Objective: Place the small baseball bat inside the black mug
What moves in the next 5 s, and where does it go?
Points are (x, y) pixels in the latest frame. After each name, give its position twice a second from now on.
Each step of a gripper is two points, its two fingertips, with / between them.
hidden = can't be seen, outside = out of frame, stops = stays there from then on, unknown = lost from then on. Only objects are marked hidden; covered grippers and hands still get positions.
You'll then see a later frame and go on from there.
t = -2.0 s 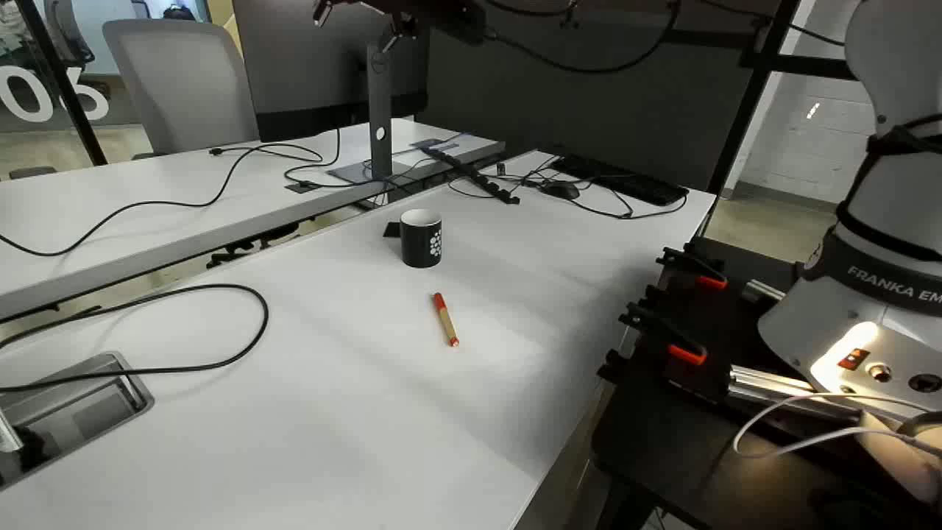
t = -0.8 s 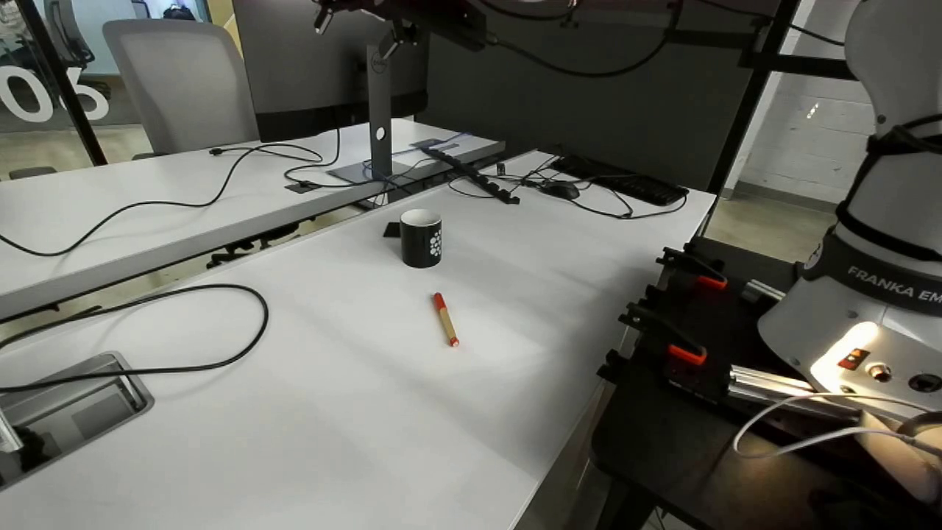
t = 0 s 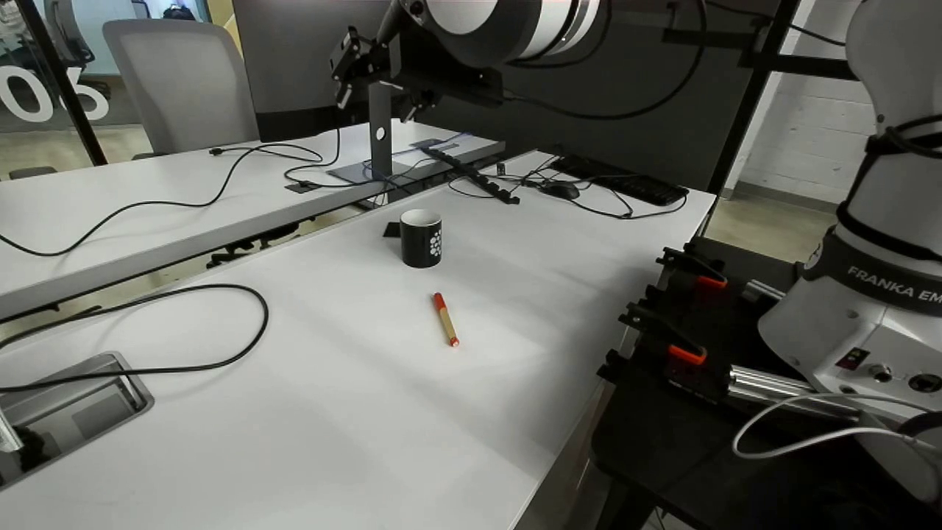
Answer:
gripper: (397, 118)/(340, 104) (408, 148)/(352, 139) (401, 148)/(344, 139) (388, 184)/(325, 171) (419, 206)/(364, 199) (448, 231)/(393, 232) (450, 236)/(396, 238) (451, 253)/(398, 256) (466, 271)/(415, 274) (473, 288)/(422, 295) (469, 284)/(420, 292)

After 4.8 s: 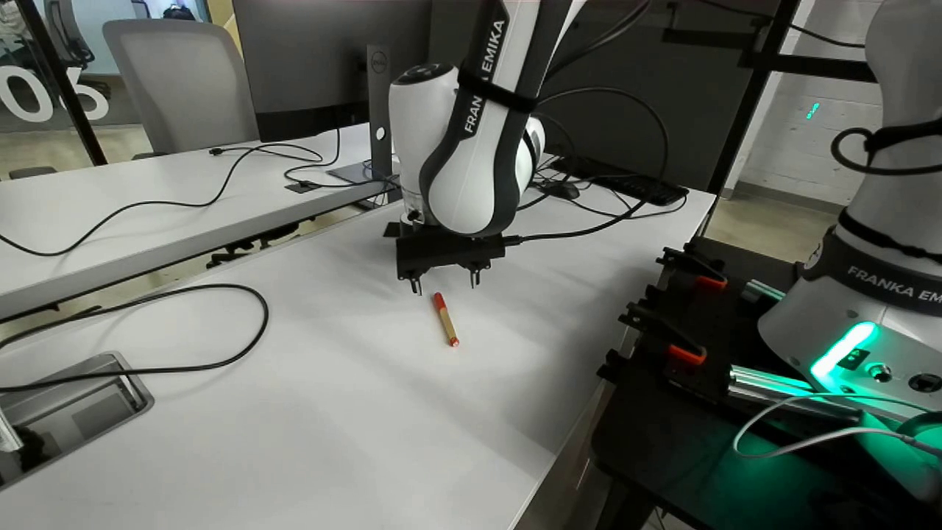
small wooden bat with red ends: (446, 319) (446, 319) (446, 319) (446, 319) (446, 319) (446, 319) (446, 319) (446, 319) (443, 319) (443, 318) (441, 301)
gripper: (471, 285)/(421, 292) (466, 288)/(417, 295) (462, 294)/(413, 301) (469, 299)/(421, 305) (475, 294)/(429, 300) (473, 299)/(426, 306) (470, 301)/(422, 308) (462, 304)/(429, 309) (446, 306)/(437, 307) (446, 304)/(437, 306) (446, 295)/(437, 296)

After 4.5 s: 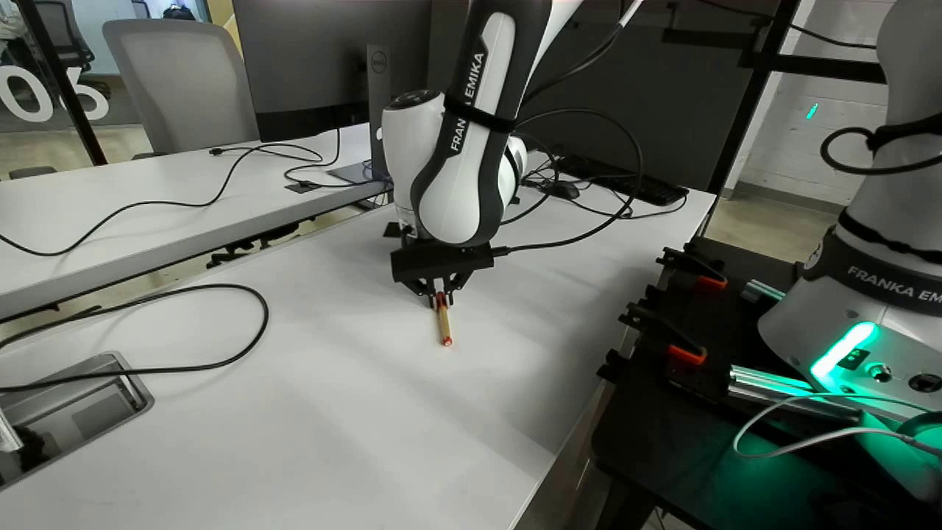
small wooden bat with red ends: (443, 319) (442, 302) (440, 284) (439, 266) (440, 252) (436, 246) (427, 218) (418, 190) stops
gripper: (446, 305)/(437, 306) (446, 296)/(438, 297) (439, 274)/(430, 276) (441, 248)/(433, 249) (443, 232)/(434, 233) (441, 228)/(432, 229) (427, 193)/(418, 193) (426, 167)/(418, 165) (432, 170)/(423, 169) (437, 160)/(428, 159) (432, 163)/(424, 161)

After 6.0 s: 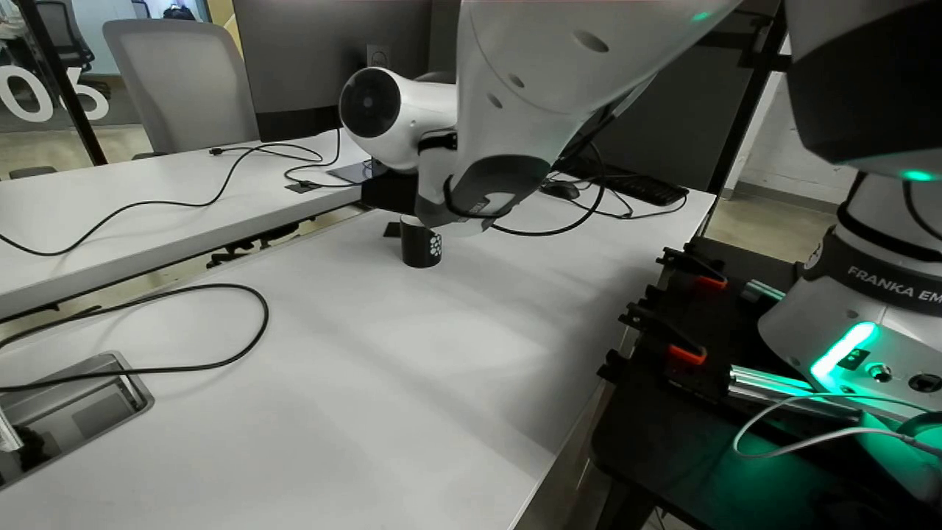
small wooden bat with red ends: (419, 205) (420, 208) (420, 211) (421, 214) (422, 219) (422, 225) stops
gripper: (434, 169)/(426, 167) (445, 171)/(419, 165) (454, 172)/(412, 161) (454, 172)/(411, 162) (453, 168)/(410, 159) (446, 160)/(410, 154) (446, 150)/(400, 150) (448, 131)/(403, 146) (463, 119)/(423, 147) (467, 120)/(427, 149) (432, 139)/(399, 174)

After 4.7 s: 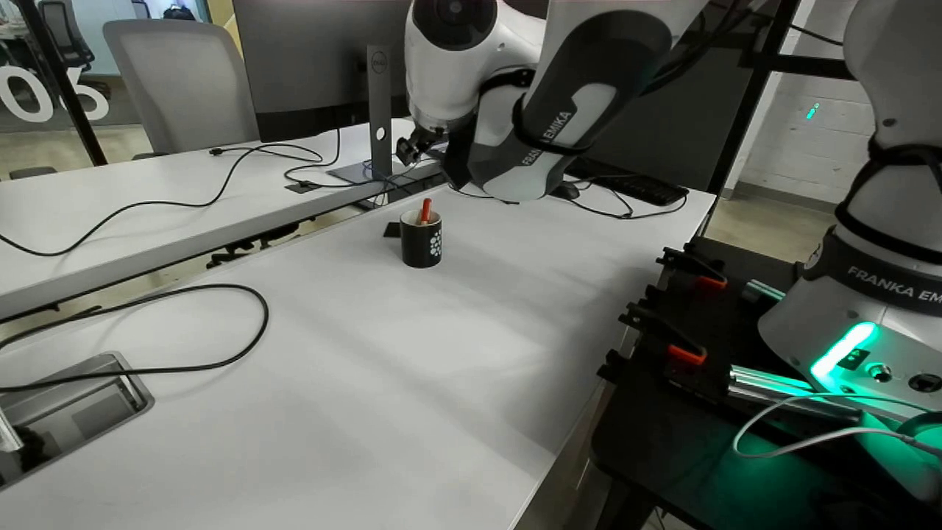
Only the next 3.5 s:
gripper: (452, 127)/(415, 158) (428, 136)/(402, 174) (435, 111)/(422, 154) (427, 108)/(426, 152) (423, 114)/(424, 154) (400, 104)/(399, 143) stops

